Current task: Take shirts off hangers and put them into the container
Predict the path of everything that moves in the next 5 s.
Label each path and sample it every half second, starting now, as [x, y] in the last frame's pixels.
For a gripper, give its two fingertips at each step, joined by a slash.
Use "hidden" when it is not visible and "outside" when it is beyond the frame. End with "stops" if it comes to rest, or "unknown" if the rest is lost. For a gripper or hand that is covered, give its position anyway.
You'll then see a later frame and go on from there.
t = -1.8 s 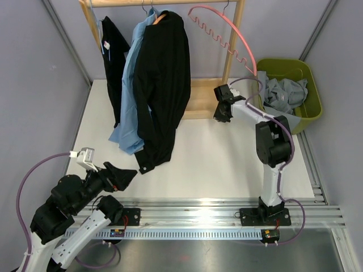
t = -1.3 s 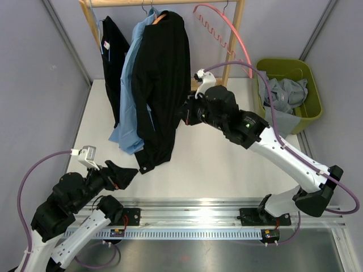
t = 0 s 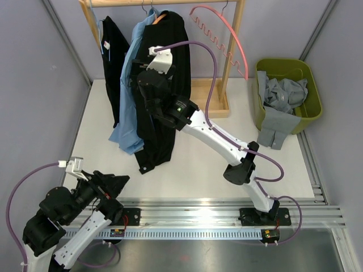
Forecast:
black button-up shirt: [161, 84] [161, 84] [161, 84] [162, 83] [169, 82] [168, 84] [168, 84] [170, 84] [178, 88] [183, 92] [192, 85]
light blue shirt: [138, 86] [138, 86] [138, 86] [138, 86] [144, 85] [144, 86] [143, 86] [145, 85] [149, 83] [152, 83] [154, 83]
orange hanger: [161, 30] [161, 30] [161, 30] [161, 28] [164, 27] [163, 28] [163, 28] [166, 27] [174, 29] [187, 29] [199, 27]
robot's right gripper: [135, 70]/[157, 73] [142, 69]/[163, 72] [123, 80]/[146, 78] [137, 64]/[158, 66] [146, 67]/[166, 69] [132, 68]/[150, 67] [143, 60]/[162, 63] [150, 72]/[167, 74] [167, 65]/[185, 68] [184, 70]/[187, 70] [198, 68]/[200, 68]

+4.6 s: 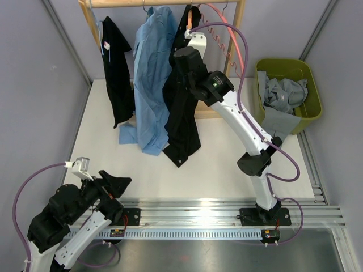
black button-up shirt: [183, 92] [193, 84] [202, 90] [217, 131] [220, 155] [217, 160] [215, 158] [211, 153] [207, 149] [216, 152] [234, 165]
orange hanger: [189, 29] [200, 27] [206, 37] [214, 89] [213, 125] [207, 135] [203, 133] [196, 127] [190, 120] [185, 126] [184, 147]
robot's left gripper: [116, 179]/[130, 178] [116, 179]/[130, 178] [116, 176]/[130, 175] [126, 157]/[142, 157] [161, 110]/[179, 112] [189, 116]/[209, 119] [204, 117]/[212, 118] [207, 112]/[207, 112] [194, 67]/[194, 67] [177, 122]/[177, 122] [176, 119]/[176, 119]
robot's right gripper: [185, 70]/[186, 70] [203, 65]/[205, 65] [225, 47]/[227, 46] [258, 115]/[260, 114] [245, 153]/[247, 152] [242, 155]/[243, 154] [238, 152]/[239, 152] [232, 153]/[239, 149] [237, 153]/[240, 151] [253, 150]/[253, 150] [308, 151]/[308, 151]

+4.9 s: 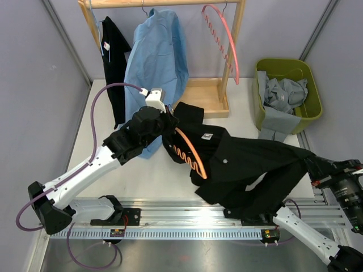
black button-up shirt: [237, 164] [214, 166] [205, 167] stops
orange hanger: [184, 146] [181, 153] [150, 156] [155, 163] [165, 158] [170, 153] [183, 137] [200, 98] [202, 54] [201, 40] [204, 41]
robot's left gripper: [177, 120]/[177, 120] [177, 126]/[177, 126] [151, 113]/[151, 113] [144, 136]/[144, 136] [157, 132]/[157, 132] [160, 126]/[160, 126] [139, 122]/[162, 122] [101, 143]/[116, 141] [111, 154]/[128, 151] [112, 155]/[129, 153] [114, 155]/[130, 153]
robot's right gripper: [304, 152]/[304, 152] [253, 143]/[253, 143] [215, 159]/[215, 159] [204, 161]/[223, 154] [182, 178]/[199, 165] [189, 169]/[191, 168] [196, 167]/[198, 166] [227, 129]/[229, 129] [211, 69]/[214, 69] [213, 65]/[215, 65] [189, 116]/[210, 110]

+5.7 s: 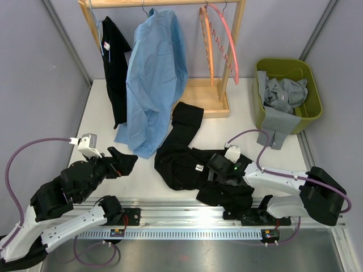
black button-up shirt: [204, 167] [197, 162] [201, 151] [189, 153] [191, 154] [195, 153] [226, 145] [275, 98] [300, 60] [294, 67] [287, 83]
robot's left gripper: [119, 158]/[136, 156] [117, 160]/[133, 158] [121, 160]/[137, 157] [117, 163]/[132, 160] [115, 164]/[130, 161] [115, 164]/[130, 161] [118, 163]/[134, 160] [123, 161]/[139, 159] stops
robot's right gripper: [213, 177]/[232, 180] [217, 172]/[217, 172] [204, 141]/[204, 141] [169, 150]/[185, 147] [179, 158]/[197, 156] [181, 151]/[183, 152] [223, 144]/[225, 144] [296, 86]/[298, 88] [333, 30]/[335, 32] [293, 69]/[295, 70] [269, 97]/[283, 108]

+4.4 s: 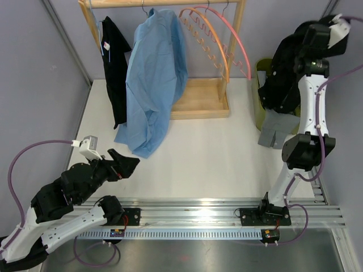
black button-up shirt: [295, 63] [288, 80] [282, 96] stops
light blue shirt: [154, 81] [154, 81] [154, 81] [154, 81] [154, 81] [154, 82] [154, 82] [155, 86] [157, 89] [165, 90] [184, 86]
lime green hanger: hidden hidden hidden hidden hidden hidden hidden hidden [154, 28] [165, 26] [188, 21]
robot's left gripper: [123, 161]/[138, 159] [123, 163]/[138, 161] [118, 165]/[133, 163] [115, 166]/[130, 164] [111, 162]/[126, 160] [112, 166]/[125, 165] [112, 169]/[124, 168] [115, 171]/[127, 169] [116, 172]/[129, 170] [114, 174]/[126, 171] [112, 173]/[124, 171]
robot's right gripper: [307, 48]/[309, 50] [268, 101]/[282, 111] [304, 56]/[322, 73] [224, 91]/[244, 86] [147, 98]/[168, 89] [117, 86]/[138, 79] [121, 67]/[143, 67] [138, 70]/[155, 71] [151, 65]/[156, 64] [166, 62]/[167, 62] [193, 43]/[195, 43]

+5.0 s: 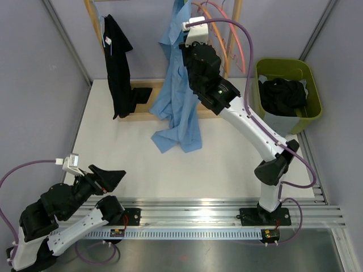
light blue shirt: [181, 85] [213, 99] [222, 139] [220, 159] [220, 159] [220, 159] [220, 159] [213, 146] [222, 158] [211, 163] [198, 165]
lime green hanger: [186, 20] [215, 41] [206, 100] [195, 128] [195, 130] [195, 130] [197, 127] [188, 103] [183, 137] [185, 145] [184, 141]
robot's left gripper: [112, 173]/[124, 171] [116, 167]/[130, 165] [150, 130]/[168, 132] [180, 118]/[198, 122] [193, 117]/[210, 121] [201, 123]/[201, 123] [200, 116]/[200, 116] [188, 82]/[188, 82] [174, 116]/[174, 116] [165, 120]/[165, 120] [162, 123]/[162, 123]
robot's right gripper: [192, 42]/[193, 42] [241, 63]/[243, 63] [230, 139]/[231, 139] [230, 150]/[231, 149] [229, 152]/[230, 152] [230, 154]/[230, 153] [222, 152]/[230, 148] [230, 153]/[230, 153] [264, 149]/[264, 149] [261, 148]/[261, 148] [217, 150]/[217, 150]

